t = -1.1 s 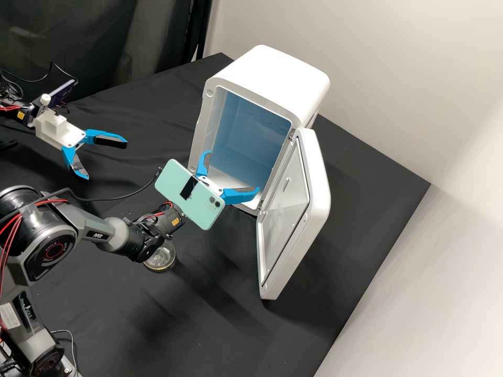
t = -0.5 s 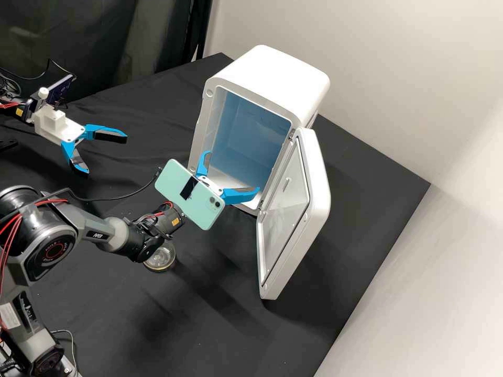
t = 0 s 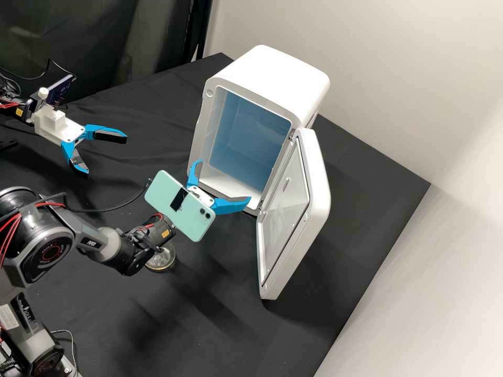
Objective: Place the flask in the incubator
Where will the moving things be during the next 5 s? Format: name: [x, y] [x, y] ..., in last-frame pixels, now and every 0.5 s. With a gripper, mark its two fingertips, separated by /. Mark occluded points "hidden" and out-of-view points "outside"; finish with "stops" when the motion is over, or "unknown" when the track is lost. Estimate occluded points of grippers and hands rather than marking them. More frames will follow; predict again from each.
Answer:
robot's left gripper: [83, 169]/[121, 136] [83, 168]/[121, 135] [80, 170]/[120, 137] [78, 172]/[119, 139] [75, 174]/[118, 141] [75, 174]/[118, 141] [75, 174]/[118, 141] [73, 172]/[117, 140] [70, 175]/[115, 143] stops
robot's right gripper: [225, 197] [203, 222] [191, 234] [188, 237] [205, 238] [194, 221] [170, 244] [156, 268] [170, 241] [167, 261] [172, 259]

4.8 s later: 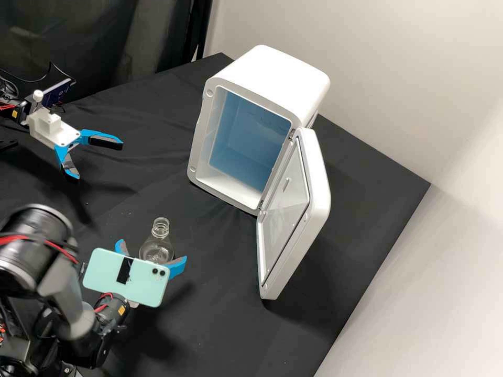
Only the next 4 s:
robot's right gripper: [158, 269] [170, 255] [161, 245] [171, 263] [180, 253] [182, 247] [173, 249] [184, 253] [181, 248]

